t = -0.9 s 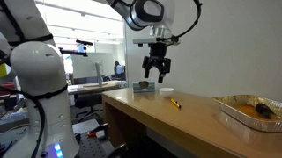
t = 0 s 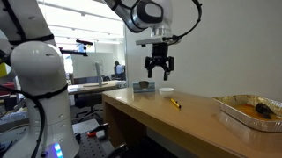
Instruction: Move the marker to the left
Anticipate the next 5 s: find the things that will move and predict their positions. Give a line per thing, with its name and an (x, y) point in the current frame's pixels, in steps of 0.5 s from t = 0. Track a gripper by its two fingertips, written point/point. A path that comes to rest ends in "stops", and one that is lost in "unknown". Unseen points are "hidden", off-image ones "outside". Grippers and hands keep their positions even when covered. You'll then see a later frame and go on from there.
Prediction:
yellow marker: (176, 104) (176, 104) (176, 104) (176, 104) (176, 104) (176, 104) (176, 104) (176, 103) (167, 100) (157, 100) (152, 100)
gripper: (165, 81)/(150, 78) (177, 81)/(161, 83) (183, 88)/(169, 89) (182, 97)/(169, 98) (182, 101)/(170, 101) (178, 105)/(171, 105) (178, 106)/(176, 106) (179, 105)/(177, 105) (170, 102)/(168, 102) (160, 102)/(158, 102) (154, 102)/(153, 102)

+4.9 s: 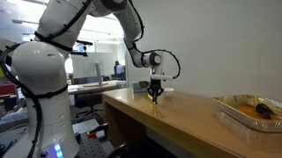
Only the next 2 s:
gripper: (155, 101)/(154, 101) (154, 103)/(152, 103) (154, 103)/(153, 103) (157, 102)/(150, 103) (162, 90)/(151, 91)

